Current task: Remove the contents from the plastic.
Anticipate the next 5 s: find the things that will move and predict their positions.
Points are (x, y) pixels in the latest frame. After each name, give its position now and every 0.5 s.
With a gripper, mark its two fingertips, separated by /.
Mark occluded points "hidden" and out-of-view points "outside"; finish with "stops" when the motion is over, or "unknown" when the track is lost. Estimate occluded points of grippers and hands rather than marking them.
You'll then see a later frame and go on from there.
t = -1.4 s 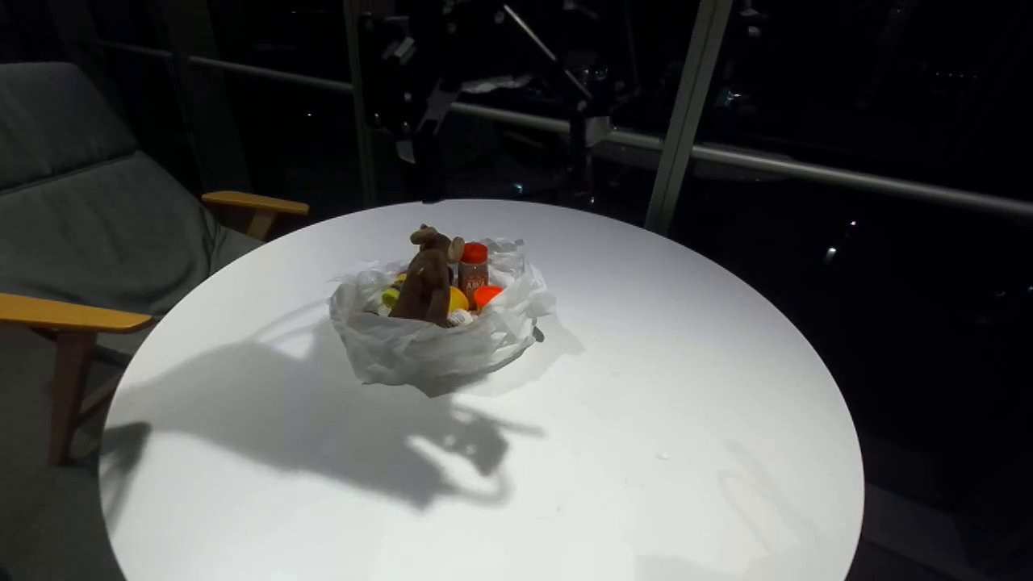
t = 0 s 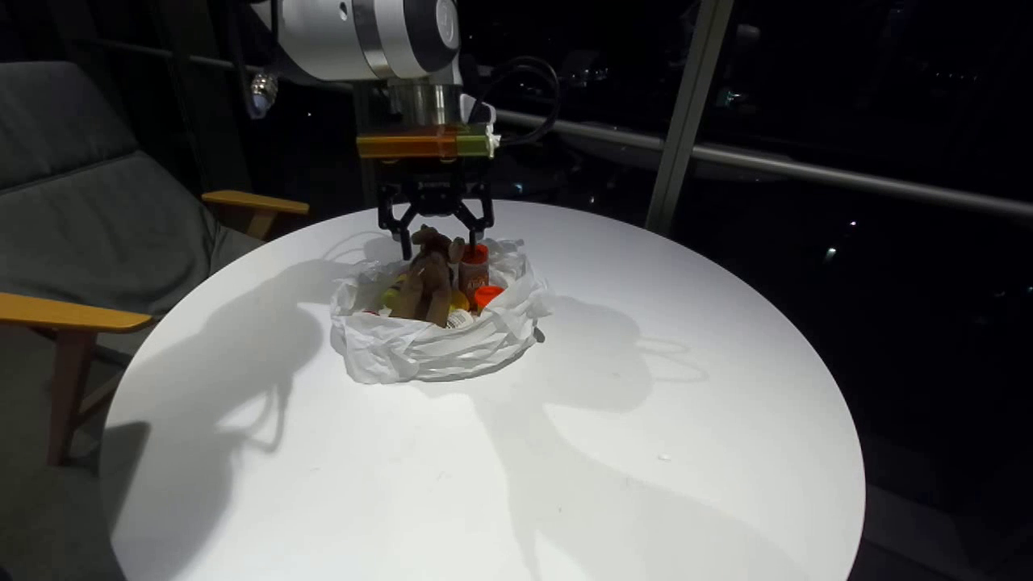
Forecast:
brown plush animal: (428, 281) (441, 283) (465, 261) (510, 257) (552, 344) (597, 379) stops
gripper: (473, 258)/(412, 259) (462, 269)/(434, 271) (467, 230)/(463, 230) (528, 201)/(524, 201) (566, 314)/(562, 313) (620, 313)/(593, 307) (578, 198)/(519, 201) (490, 218)/(432, 211) (488, 248)/(437, 231) (487, 264)/(446, 250) (488, 265)/(463, 257)

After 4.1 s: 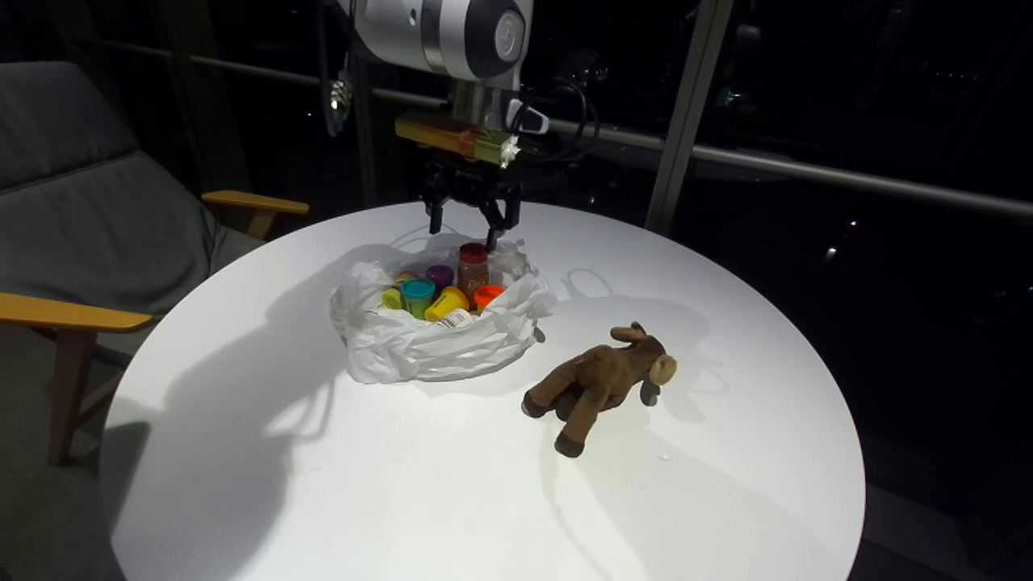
spice jar with red cap: (473, 274) (473, 274) (484, 264) (508, 243) (543, 229) (538, 298) (496, 410) (491, 450) (498, 446) stops
gripper: (490, 253)/(439, 236) (486, 266)/(453, 255) (490, 263)/(464, 255) (524, 223)/(496, 218) (564, 207)/(531, 200) (559, 274)/(520, 266) (504, 415)/(462, 399) (505, 440)/(465, 416) (540, 377)/(462, 340) (466, 265)/(400, 246) (463, 268)/(418, 244)

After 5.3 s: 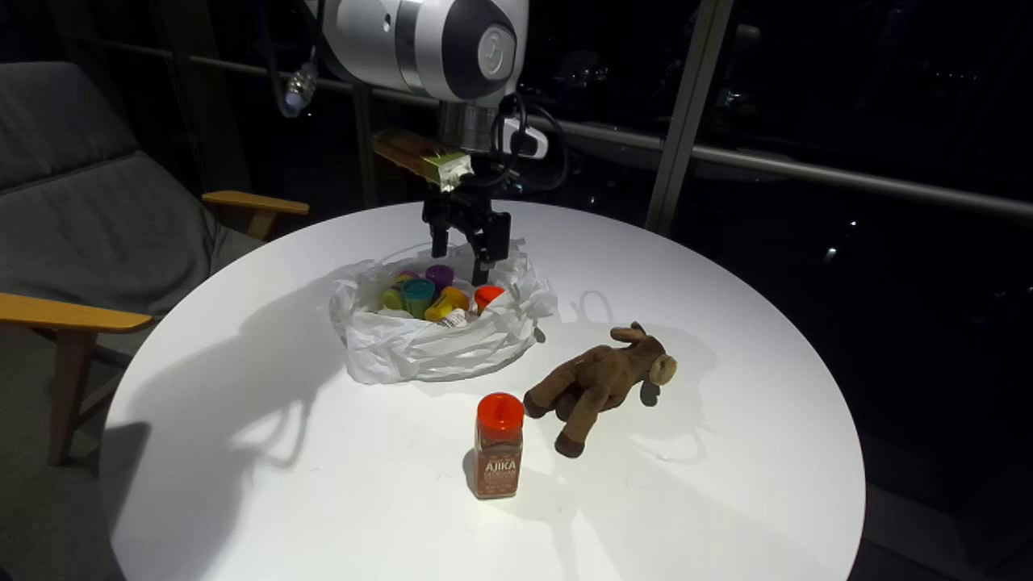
Play-Doh tub with orange lid: (489, 305) (489, 305) (489, 305) (490, 298) (483, 276) (454, 276) (398, 334) (311, 430) (284, 455) stops
gripper: (480, 285)/(441, 259) (492, 307)/(462, 281) (502, 314)/(480, 291) (497, 312)/(486, 298) (501, 269)/(487, 256) (474, 277)/(453, 265) (419, 330)/(393, 321) (326, 424)/(301, 408) (291, 463)/(255, 427) (256, 409)/(218, 368) (322, 336)/(282, 311)

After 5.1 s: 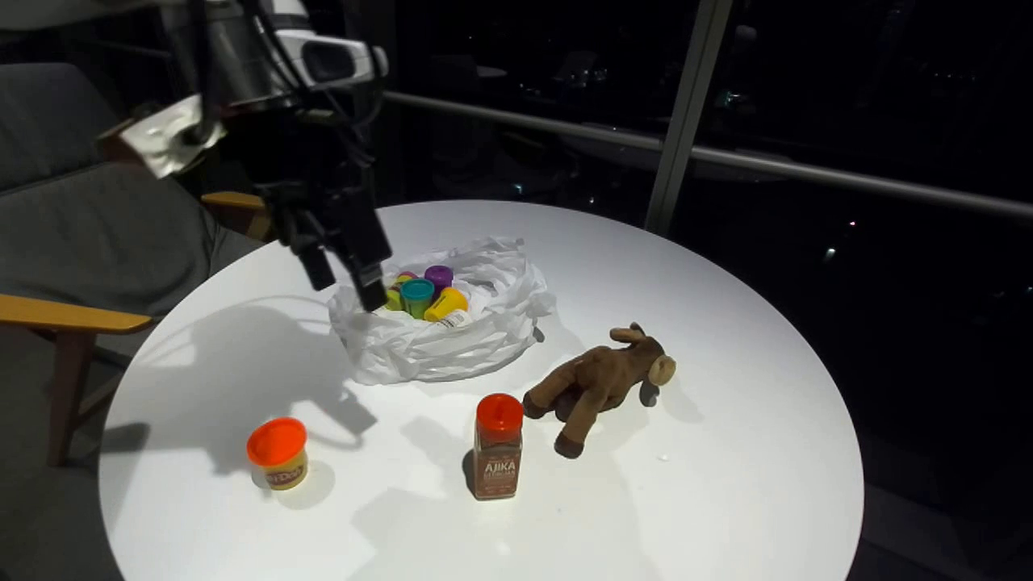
purple plastic cup: (439, 282) (439, 282) (439, 282) (439, 282) (439, 282) (439, 282) (439, 282) (439, 282) (440, 282) (443, 280) (449, 245)
gripper: (374, 305)/(325, 287) (477, 163)/(406, 154) (453, 144)/(384, 129) (455, 147)/(386, 132) (427, 185)/(367, 169) (427, 233)/(373, 223) (450, 255)/(399, 247) (467, 268)/(418, 260) (464, 281)/(425, 275) (460, 282)/(434, 278) (468, 244)/(441, 240)

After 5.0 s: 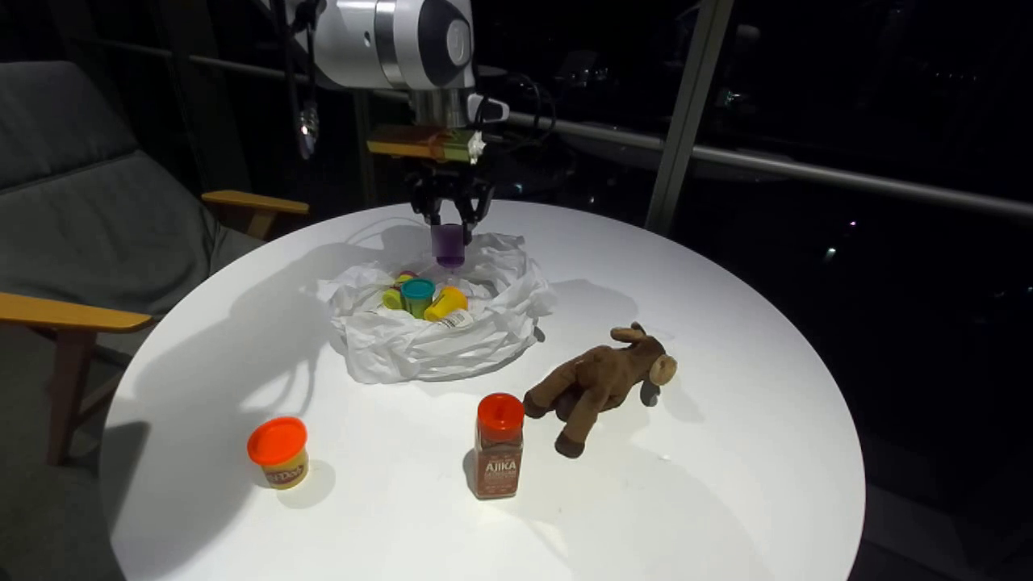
purple plastic cup: (449, 245) (477, 234) (480, 284) (438, 357) (450, 381) (460, 374) stops
gripper: (468, 244)/(441, 240) (496, 230)/(470, 224) (498, 284)/(475, 273) (452, 358)/(430, 342) (463, 381)/(440, 365) (484, 372)/(453, 353) (516, 312)/(468, 290) (470, 204)/(419, 194) (443, 256)/(392, 250) (447, 285)/(397, 280) (449, 291)/(400, 286)

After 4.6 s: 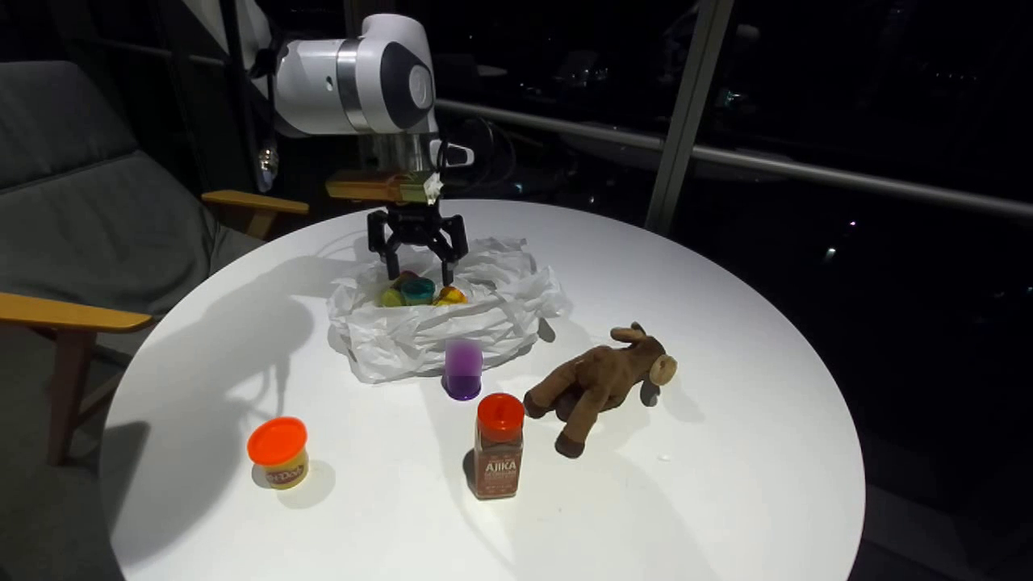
green tub with teal lid: (418, 297) (418, 300) (421, 291) (423, 277) (370, 239) (302, 259) (284, 298) stops
gripper: (448, 284)/(398, 279) (446, 292)/(402, 287) (438, 287)/(410, 284) (441, 268)/(415, 265) (393, 217)/(365, 214) (313, 248)/(283, 243) (306, 289)/(276, 283) (354, 247)/(302, 235) (433, 264)/(379, 262) (462, 306)/(408, 305) (476, 305)/(429, 304)

